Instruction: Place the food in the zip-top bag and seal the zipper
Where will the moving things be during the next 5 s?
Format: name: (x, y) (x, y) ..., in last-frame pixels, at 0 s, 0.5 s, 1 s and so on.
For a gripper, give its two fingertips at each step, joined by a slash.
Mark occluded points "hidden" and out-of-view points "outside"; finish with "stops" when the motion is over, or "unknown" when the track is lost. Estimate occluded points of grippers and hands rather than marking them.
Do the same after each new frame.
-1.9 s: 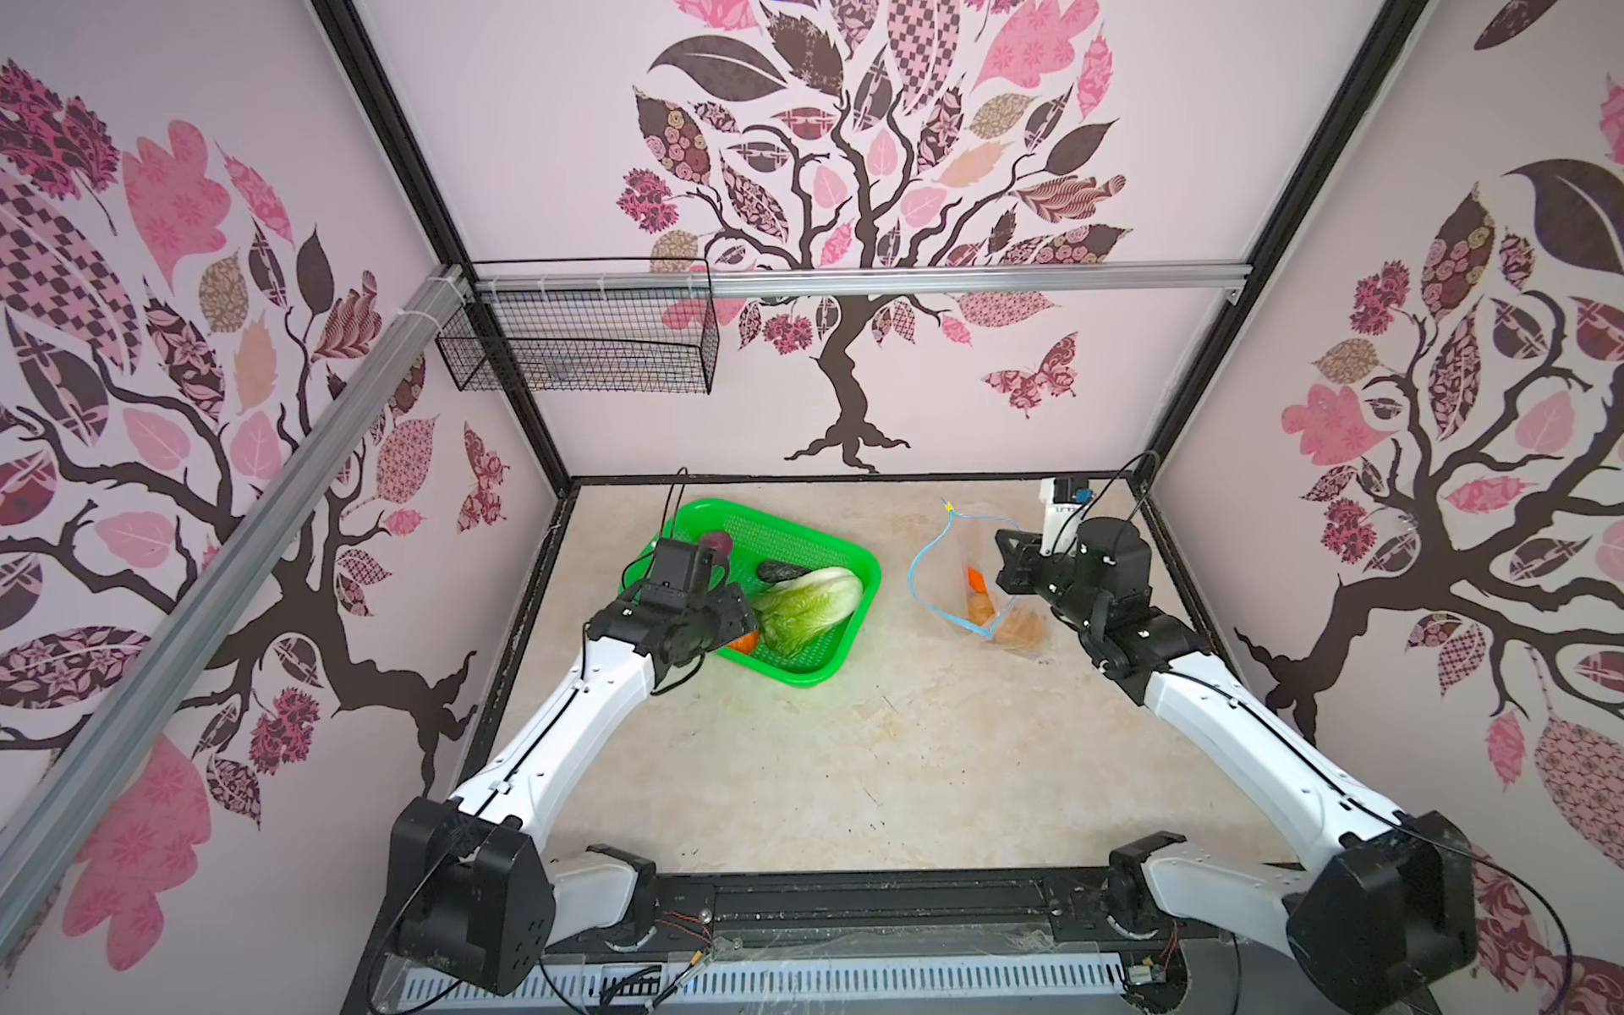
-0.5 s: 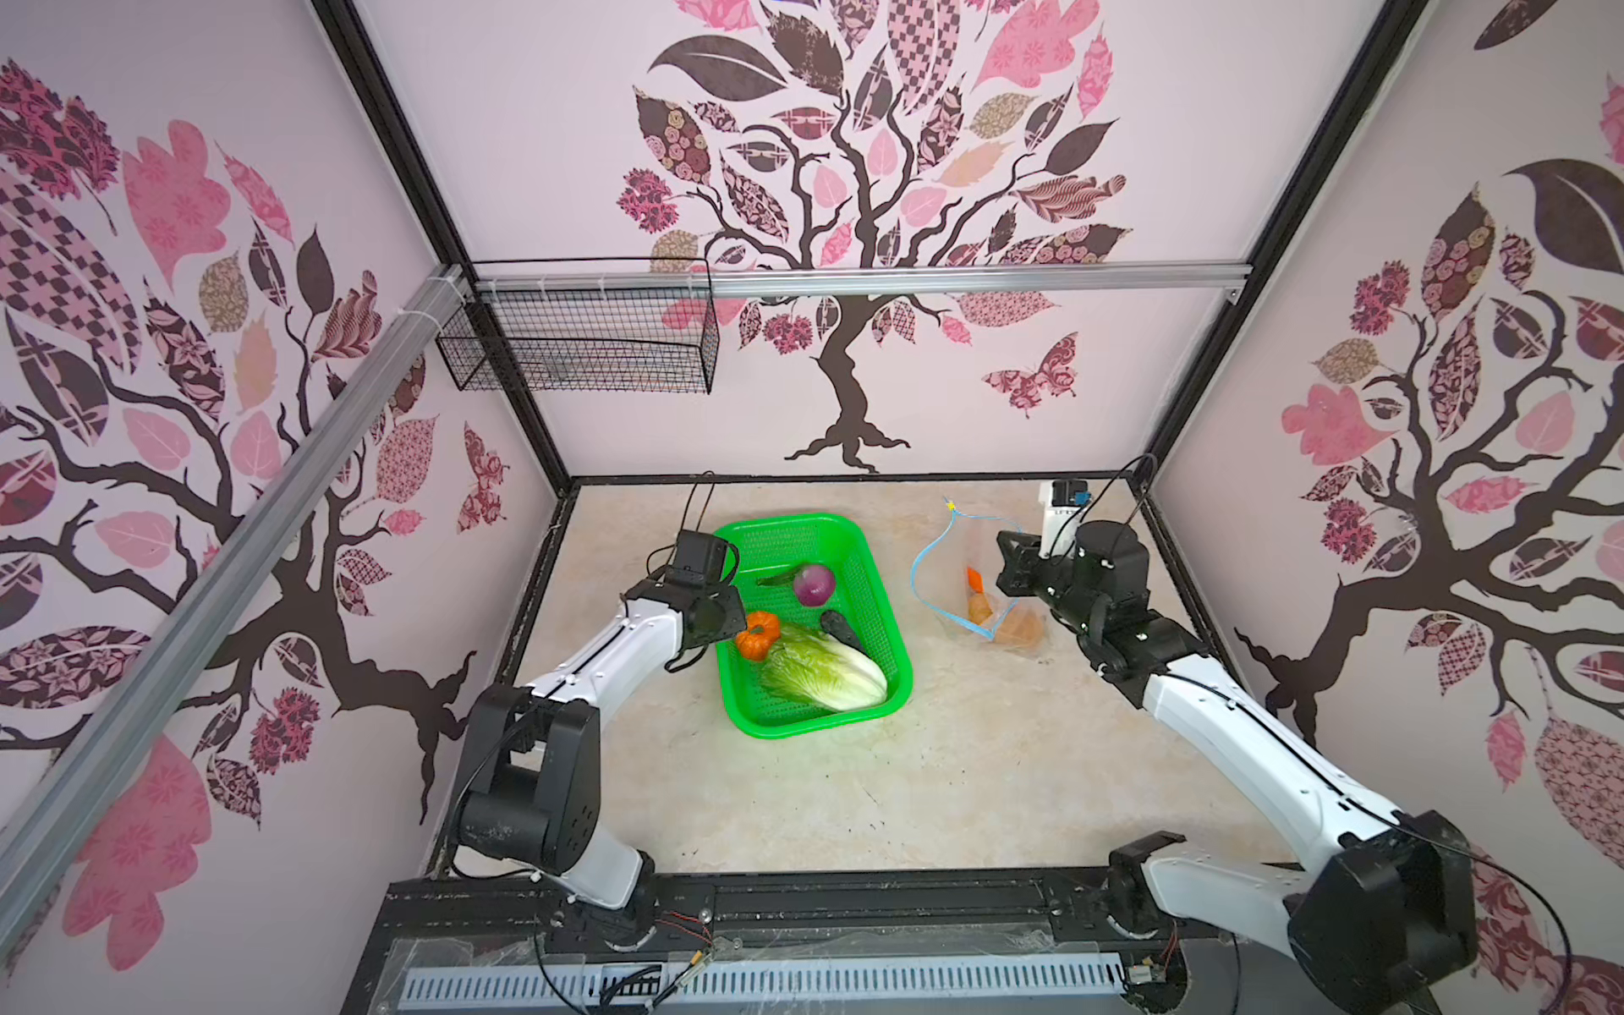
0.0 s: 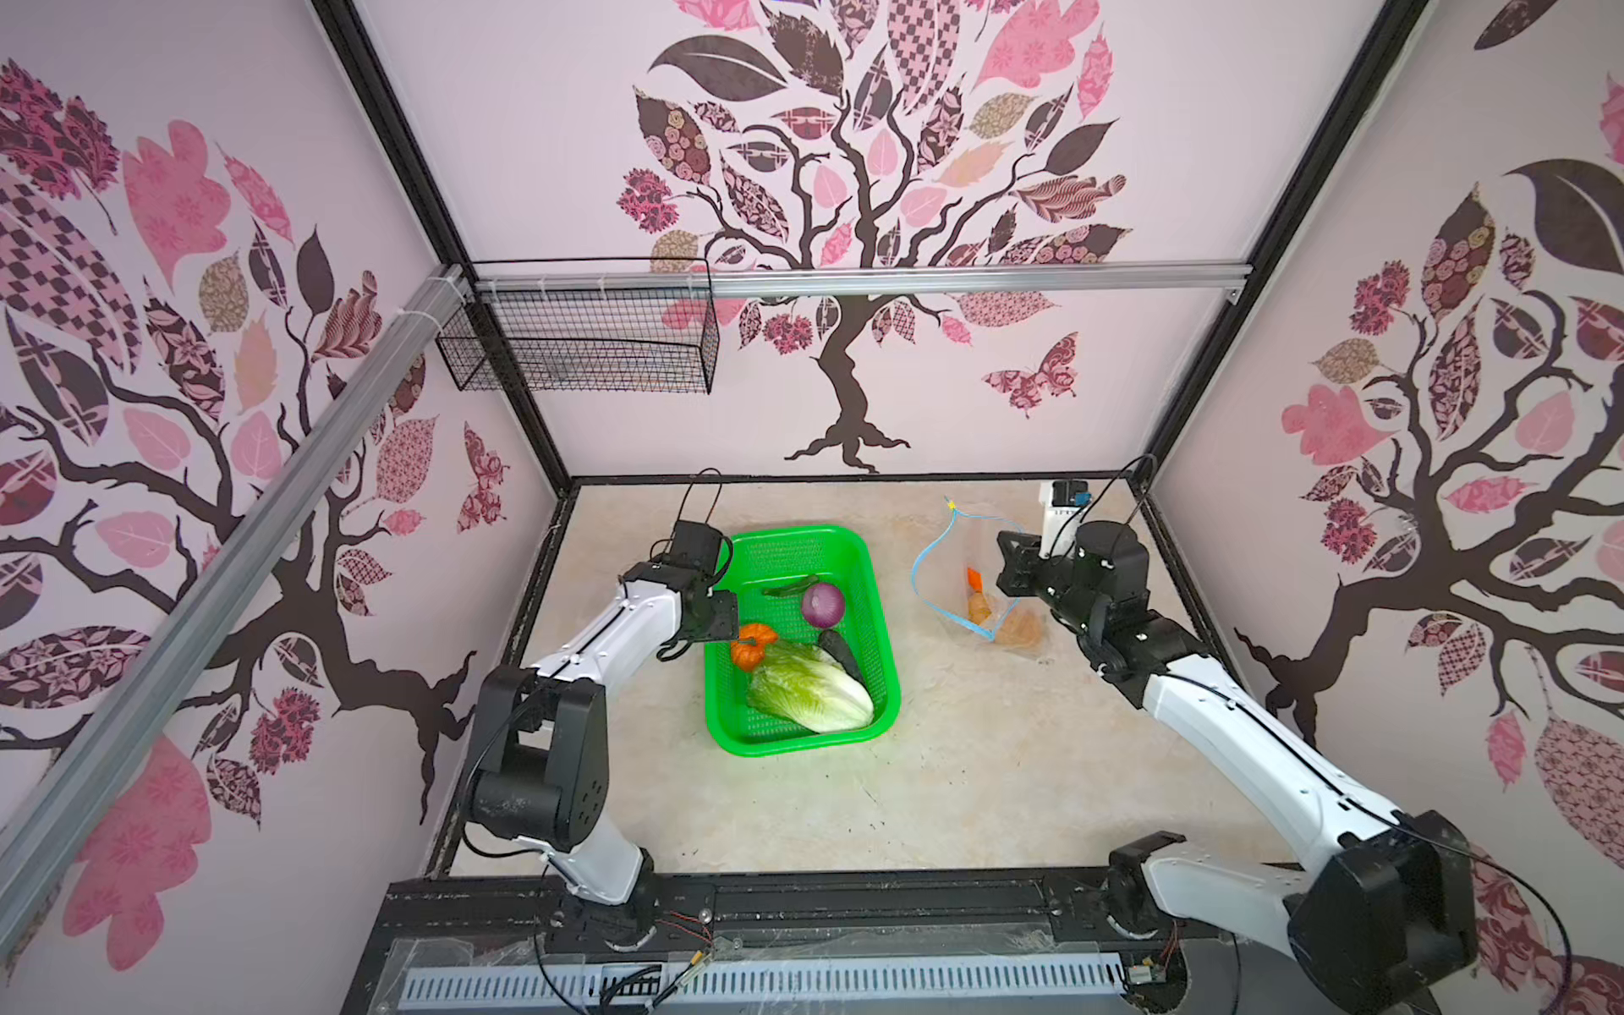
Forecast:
purple onion: (822, 604) (822, 604) (822, 604) (822, 604) hidden hidden hidden (860, 538) (962, 546) (957, 568) (950, 595)
robot's left gripper: (685, 628)/(729, 624) (724, 550)/(785, 548) (786, 562)/(838, 556) (802, 596)/(850, 588) (801, 613)/(849, 608) (802, 613)/(839, 610) (798, 574)/(837, 571) (849, 552)/(889, 557) (949, 552)/(988, 571) (939, 579)/(979, 594) (917, 589)/(959, 603)

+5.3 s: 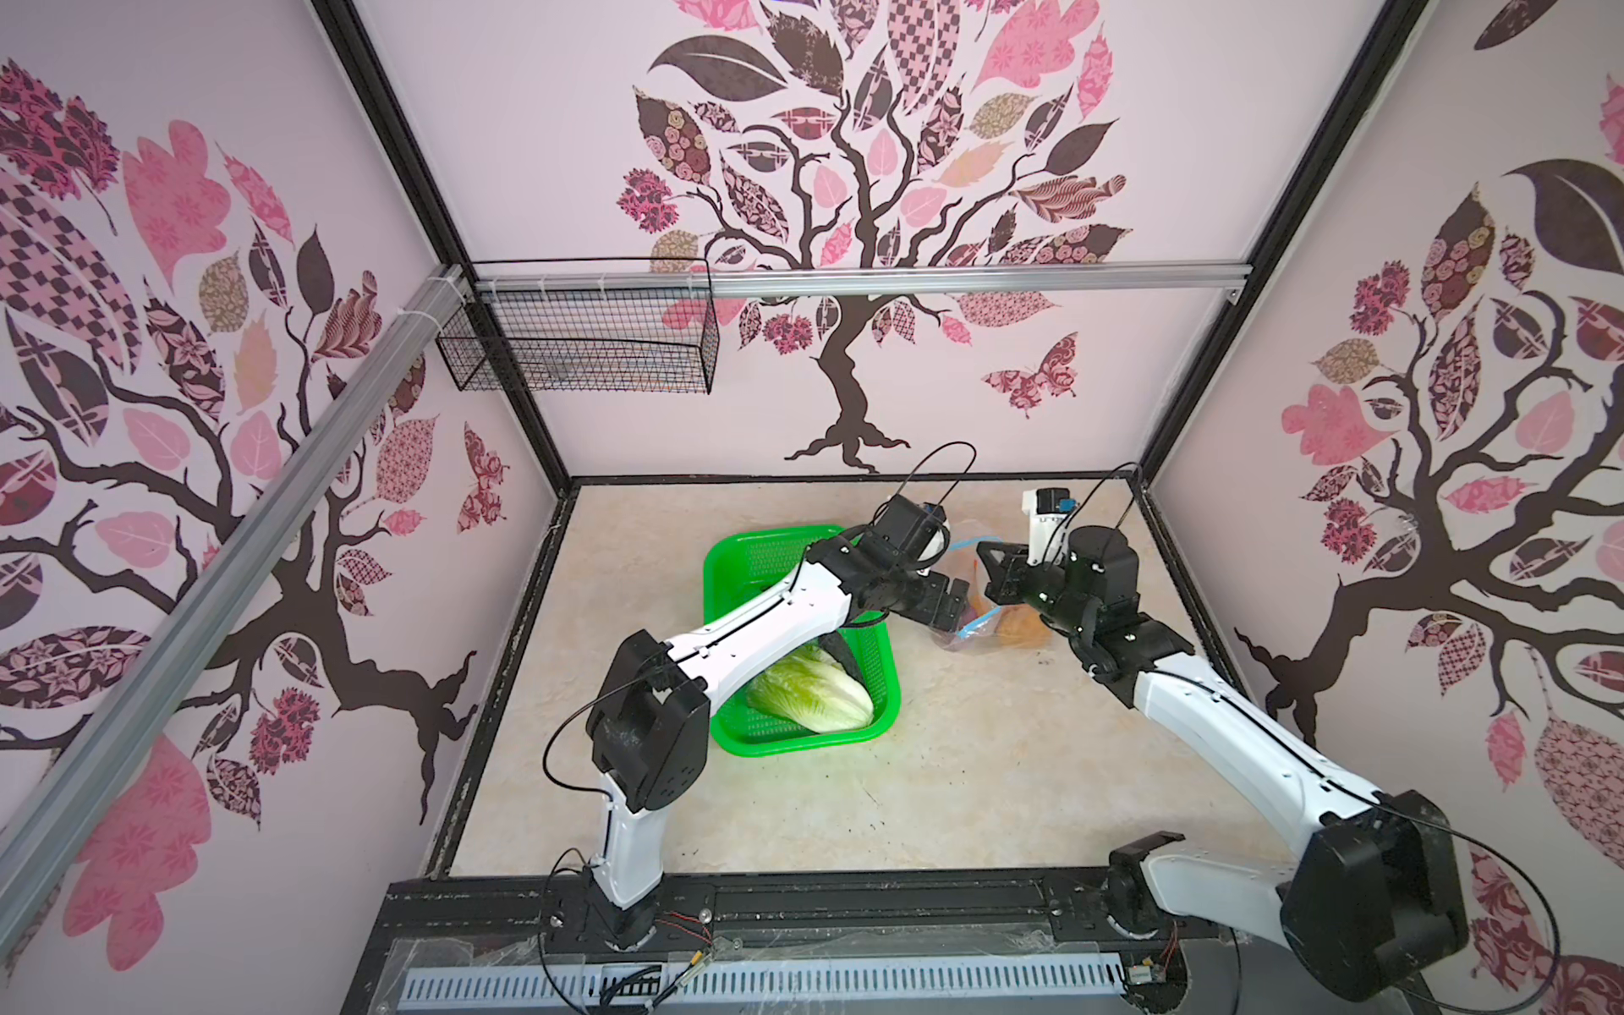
orange tomato: hidden hidden (754, 645) hidden hidden hidden (787, 612) (787, 612) (787, 612) (787, 601) (800, 564)
robot's left gripper: (905, 589)/(963, 608) (903, 574)/(963, 591) (807, 558)/(870, 564) (740, 638)/(804, 635) (739, 653)/(799, 641) (762, 621)/(819, 612) (748, 600)/(804, 590) (761, 603)/(815, 596) (762, 605)/(812, 599) (767, 607)/(806, 604) (783, 548)/(824, 541)

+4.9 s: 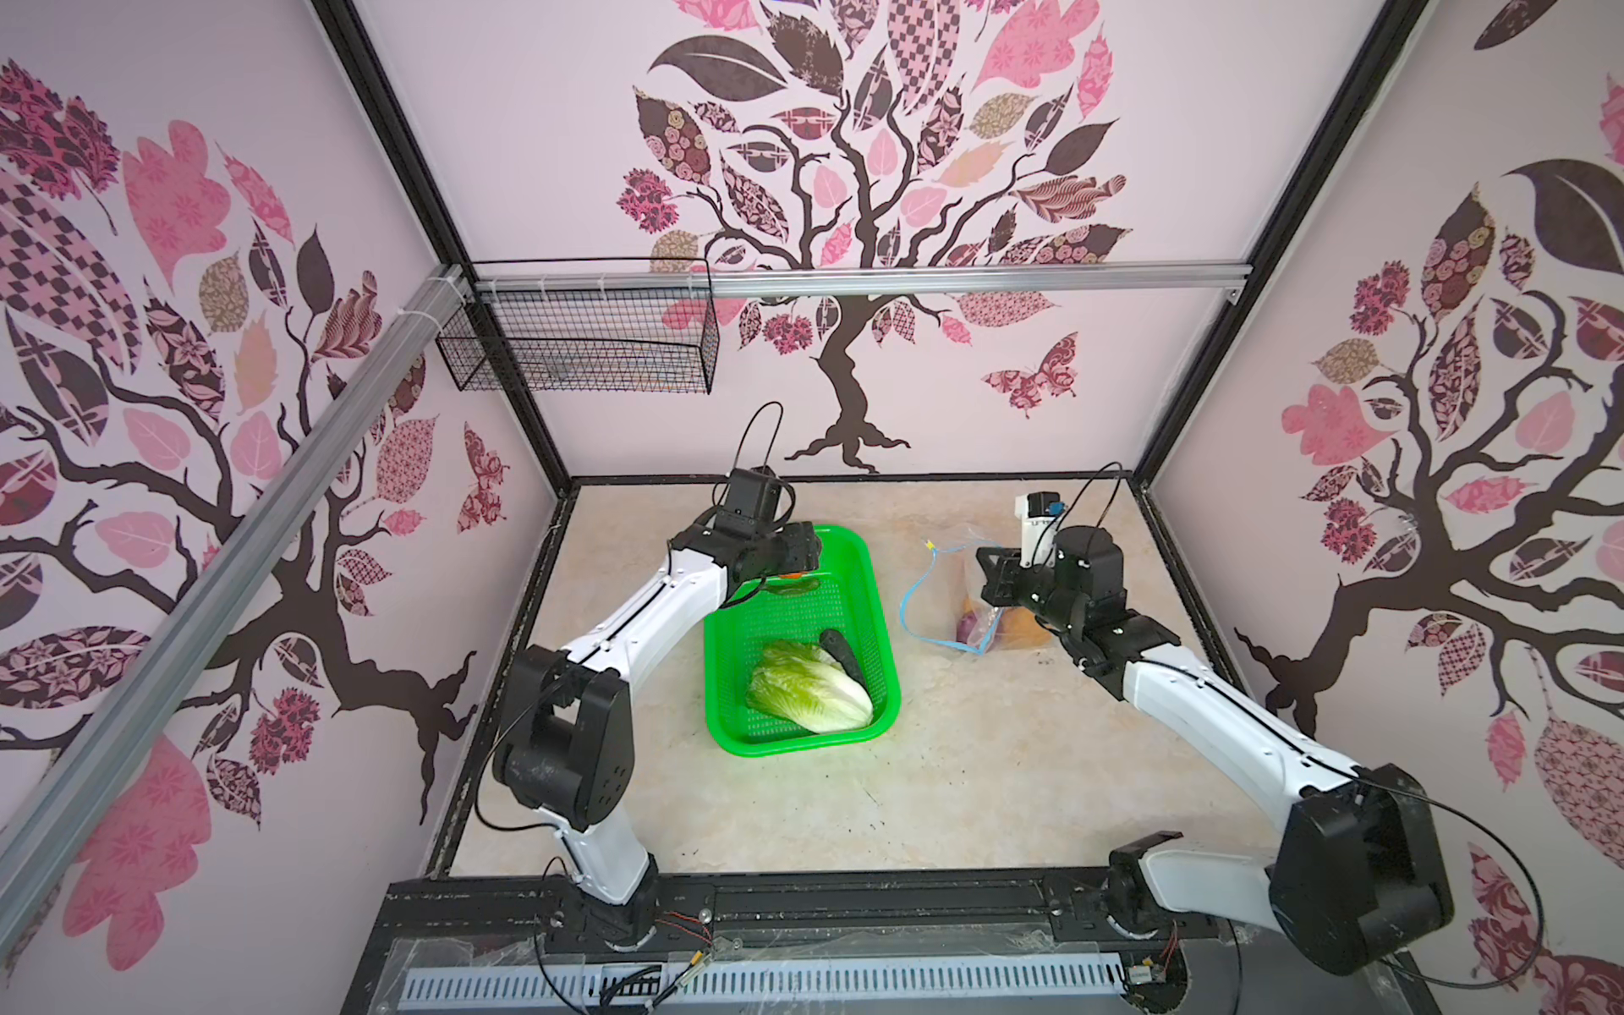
orange tomato: (789, 561) (842, 578) (896, 595) (949, 612) (954, 624) stops
robot's left gripper: (776, 553)/(817, 547) (857, 564)/(894, 560) (929, 583)/(967, 594) (925, 603)/(964, 613) (917, 607)/(970, 619) (918, 577)/(974, 589) (826, 542)/(880, 554) (786, 561)/(833, 588) (789, 578)/(817, 602) stops

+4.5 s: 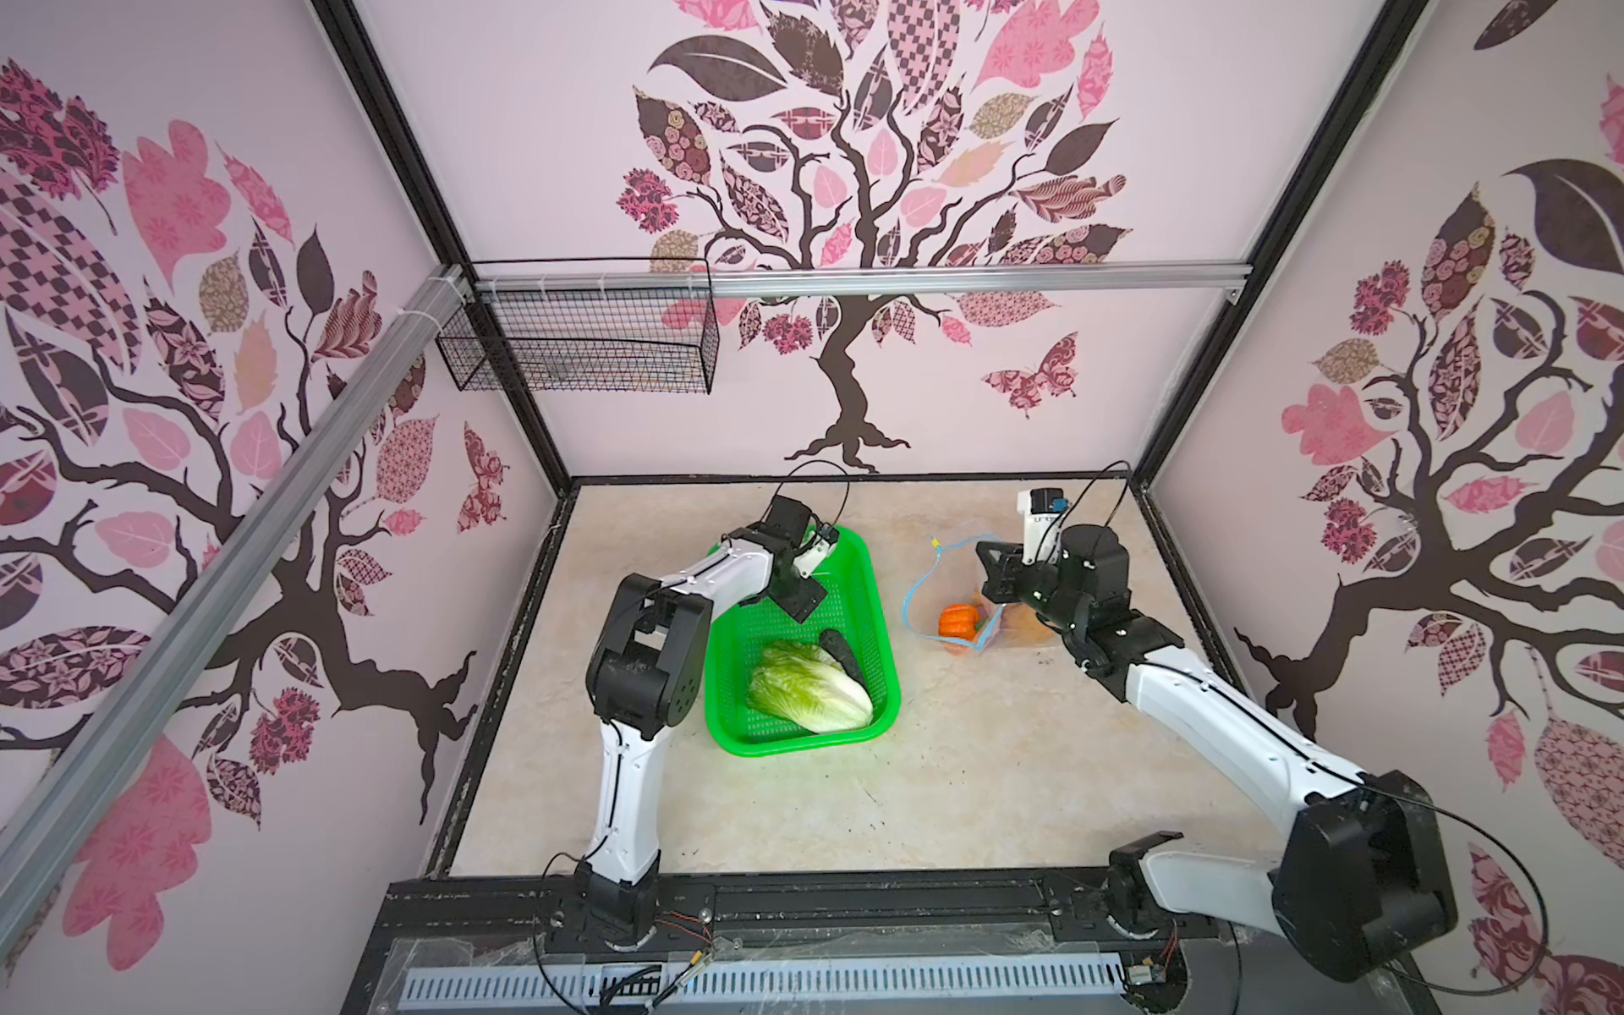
slender green pepper: hidden hidden hidden (827, 528) (892, 547) (936, 571) (958, 596) (951, 606) (949, 606) (949, 605) (945, 587)
brown potato: (1025, 627) (1025, 627) (1025, 627) (1025, 627) (1025, 627) (1025, 627) (1025, 627) (1025, 627) (1025, 627) (1023, 626) (986, 620)
robot's left gripper: (781, 580)/(811, 606) (790, 588)/(804, 601) (797, 588)/(801, 591) (818, 541)/(824, 543) (917, 570)/(922, 573) (955, 616)/(961, 619) (954, 596)/(965, 600) (931, 588)/(958, 598) (903, 590)/(937, 602) (913, 612)/(919, 614) (918, 581)/(920, 582)

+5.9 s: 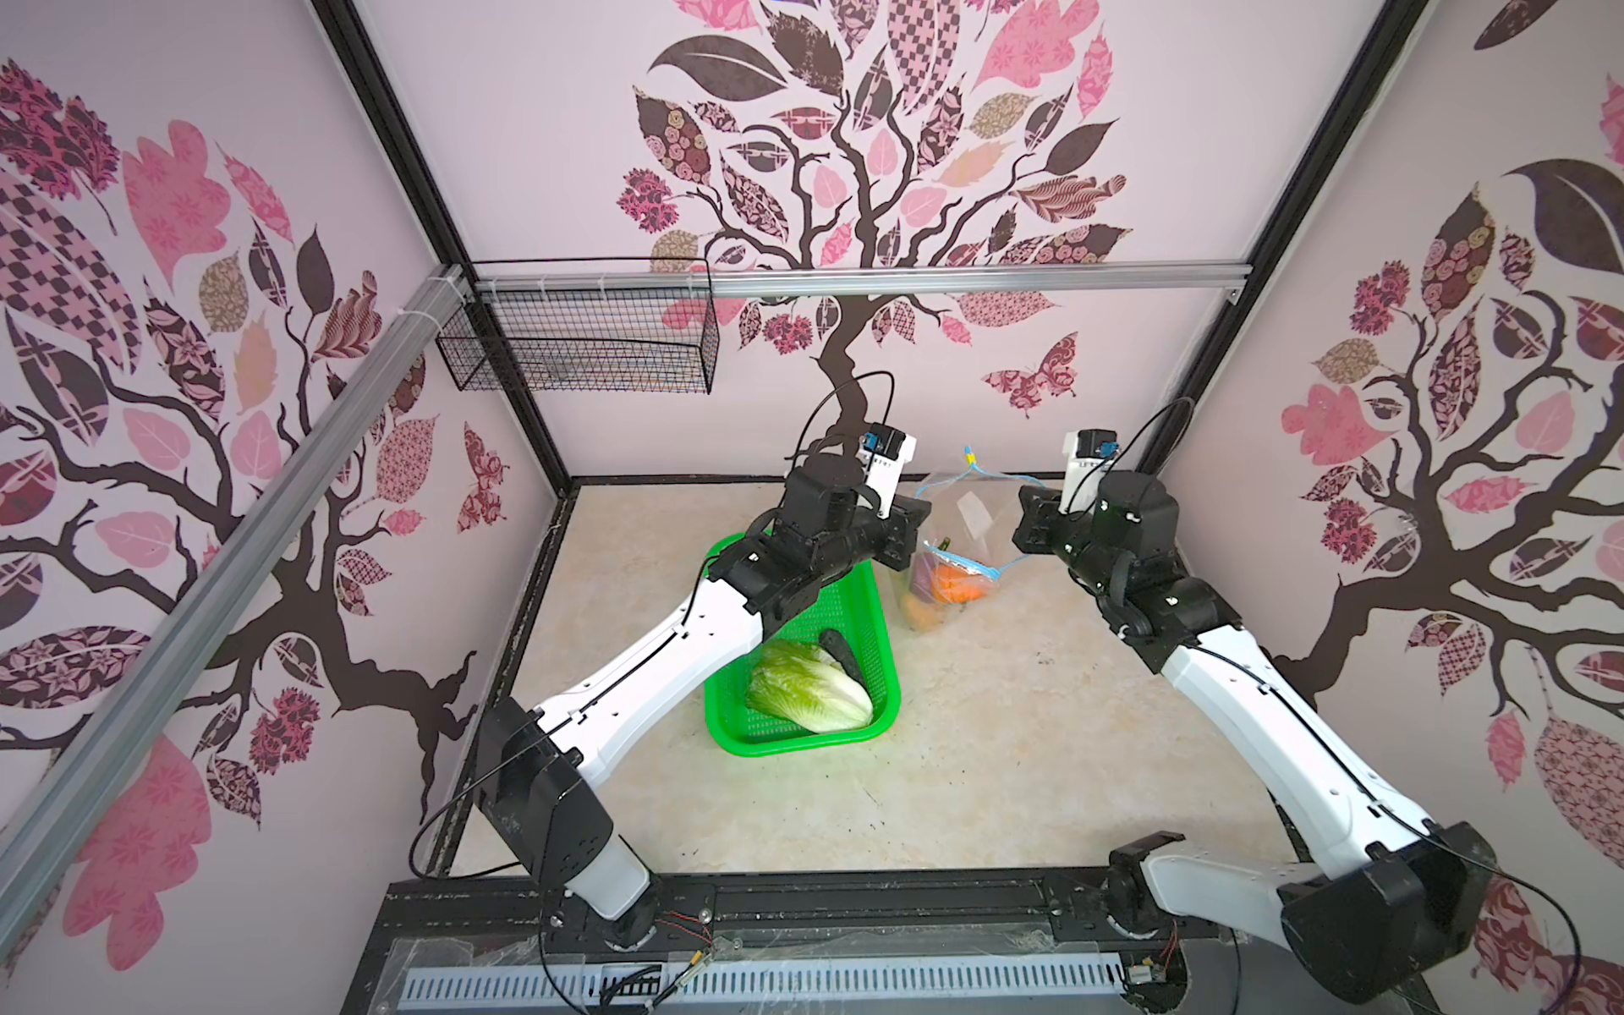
purple onion: (926, 579) (965, 579) (956, 582) stops
orange tomato: (957, 586) (988, 590) (980, 588) (983, 594) stops
slender green pepper: (939, 556) (983, 558) (985, 566) stops
clear zip-top bag: (957, 546) (979, 553) (978, 564) stops
brown potato: (924, 609) (982, 614) (1000, 613) (1003, 609) (1004, 609) (1005, 609) (1005, 609) (1005, 609) (1005, 609) hidden hidden
robot's left gripper: (928, 508)/(929, 509) (937, 538)/(938, 538) (876, 524)/(924, 532) (738, 575)/(796, 562) (750, 617)/(804, 600) (790, 624)/(846, 636) (761, 618)/(813, 641) (733, 582)/(787, 595) (736, 597)/(798, 602) (756, 677)/(818, 700) (747, 656)/(807, 674)
robot's right gripper: (1022, 489)/(1022, 489) (1010, 506)/(1010, 506) stops

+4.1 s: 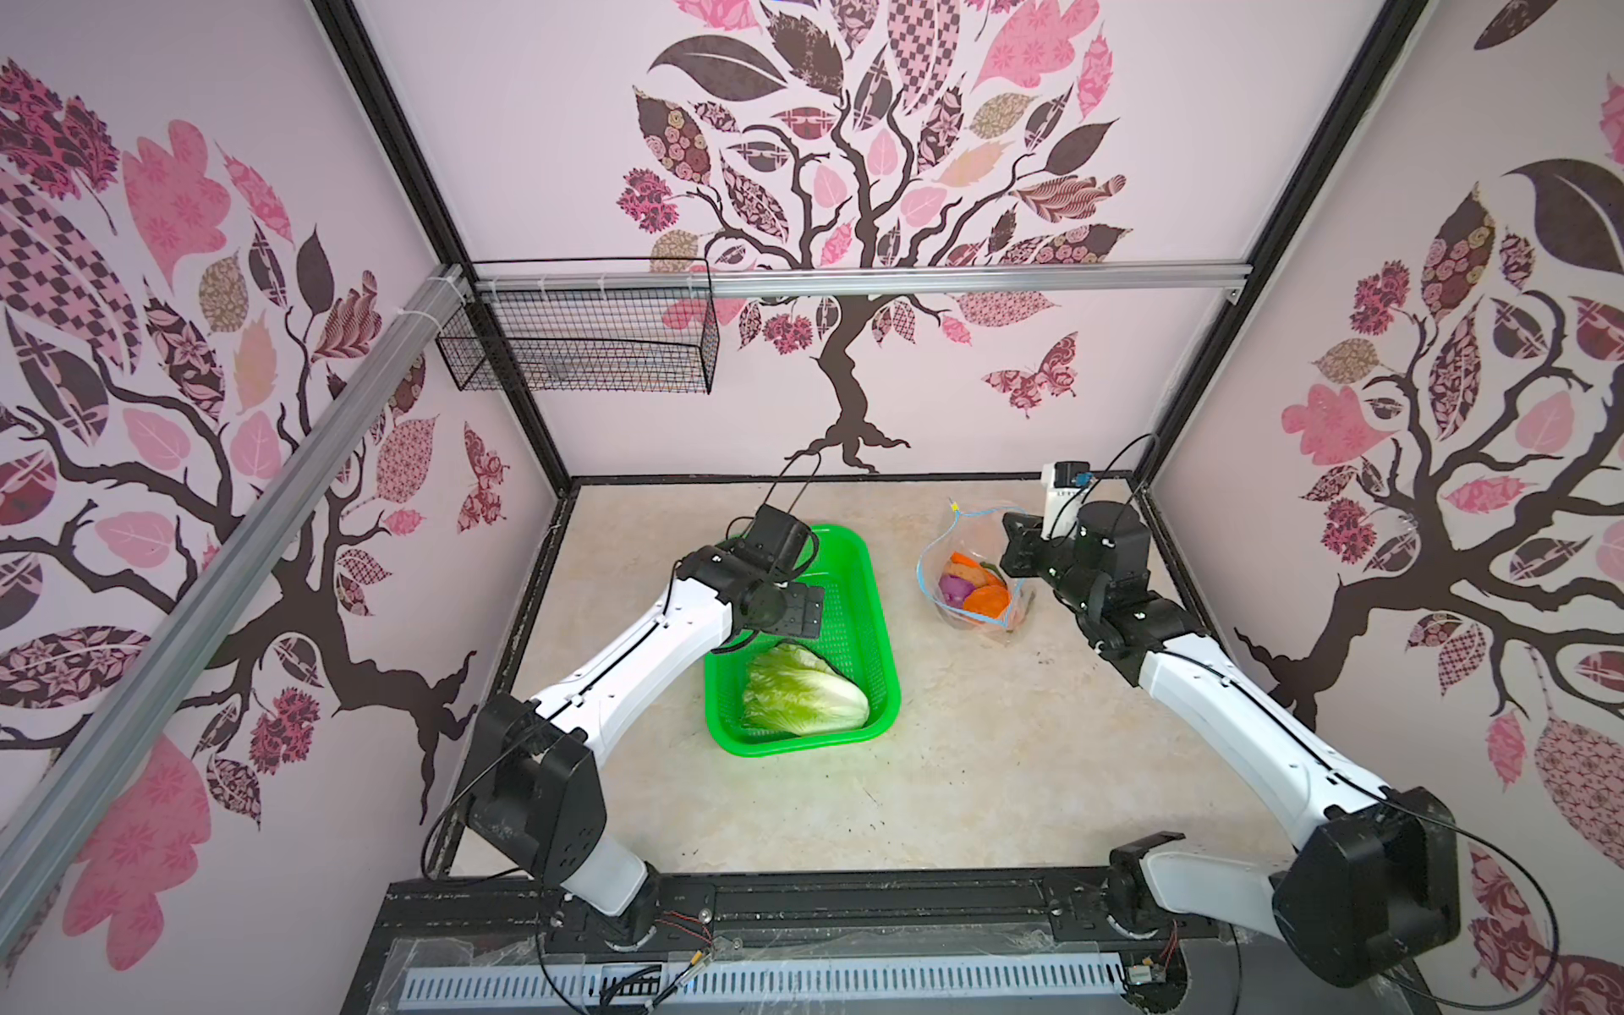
napa cabbage: (802, 693) (802, 687) (800, 679) (793, 663) (792, 660) (795, 660) (794, 665) (792, 683) (797, 695) stops
dark eggplant: (817, 662) (828, 654) (838, 646) (842, 638) (843, 637) (847, 638) (844, 637) (828, 622) (818, 592) (839, 543) (917, 513)
robot's left gripper: (747, 610)/(811, 618) (752, 680)/(812, 706) (741, 641)/(803, 651) (740, 600)/(801, 605) (780, 574)/(838, 575) (804, 608)/(858, 604) (818, 622)/(856, 617) (823, 618)/(842, 617) (803, 560)/(824, 560) (809, 515)/(830, 515) (920, 476)/(941, 483)

